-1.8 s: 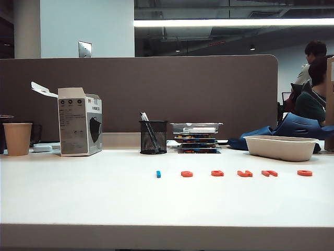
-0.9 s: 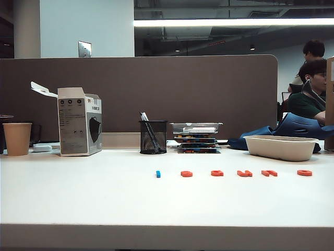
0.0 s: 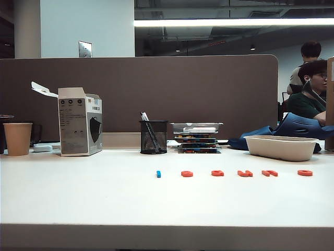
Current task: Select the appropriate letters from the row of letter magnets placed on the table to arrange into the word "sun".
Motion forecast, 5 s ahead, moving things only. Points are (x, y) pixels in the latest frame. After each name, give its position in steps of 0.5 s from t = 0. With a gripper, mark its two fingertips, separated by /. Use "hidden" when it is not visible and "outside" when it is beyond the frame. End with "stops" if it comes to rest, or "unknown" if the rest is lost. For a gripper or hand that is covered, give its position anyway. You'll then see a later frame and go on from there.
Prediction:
robot's right gripper: outside outside outside outside (324, 12)/(330, 14) (214, 48)/(219, 50) (175, 111)/(197, 113) (173, 153)/(196, 153) (175, 171)/(199, 170) (174, 174)/(197, 173) (176, 174)/(194, 173)

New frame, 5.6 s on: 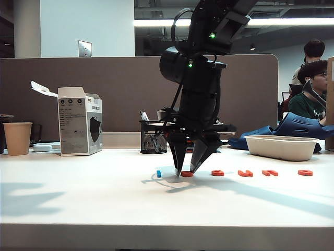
red letter s magnet: (187, 174) (187, 174) (187, 174) (192, 176) (198, 145) (189, 177) (187, 189) stops
robot's right gripper: (178, 174)/(191, 174) (179, 175)/(192, 174) (181, 175)/(190, 174) (186, 175)/(195, 174) (191, 144)/(201, 145) (176, 174)/(188, 173) (181, 189)/(193, 189) (170, 184)/(204, 183) (193, 139)/(220, 137) (226, 145)/(252, 143) (229, 166)/(255, 163)

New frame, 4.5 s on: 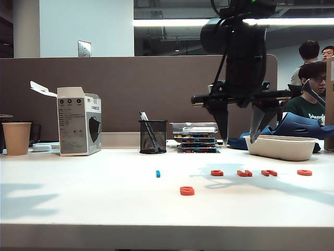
red letter u magnet: (245, 174) (245, 174) (245, 174) (245, 174) (245, 174) (246, 174) (246, 174) (247, 174) (247, 174) (246, 165) (246, 140)
robot's right gripper: (226, 145)/(252, 143) (230, 167)/(255, 163) (233, 167)/(255, 165) (235, 173)/(258, 171) (233, 173)/(256, 172) (236, 174)/(256, 174) (239, 175)/(255, 174) (242, 174)/(253, 174) (241, 174)/(253, 174) (242, 172)/(253, 172) (239, 146)/(250, 146)

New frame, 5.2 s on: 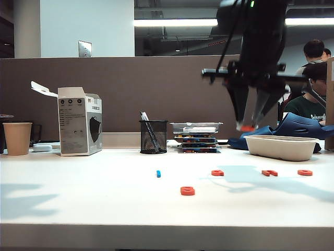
red letter u magnet: (247, 129) (244, 152) (241, 192) stops
robot's right gripper: (240, 129)/(252, 130) (229, 162)/(244, 163) (232, 191)/(247, 192) (223, 189)/(251, 192) (207, 154)/(232, 158) (249, 143)/(283, 143) (255, 161)/(287, 162) (254, 174)/(286, 174) (255, 174)/(281, 174) (259, 174)/(278, 174) (263, 174)/(274, 174)

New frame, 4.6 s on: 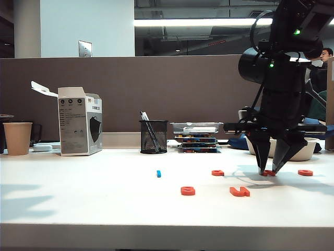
red letter n magnet: (268, 173) (269, 173) (268, 160) (283, 139) (299, 162) (285, 189) (283, 191) stops
robot's right gripper: (263, 174)/(274, 174) (263, 174)/(273, 174) (260, 158)/(270, 158) (271, 112)/(282, 113) (284, 169)/(298, 171) (275, 189)/(288, 191) (279, 195)/(295, 197) (274, 192)/(304, 195) (257, 134)/(265, 135) (327, 33)/(328, 33) outside

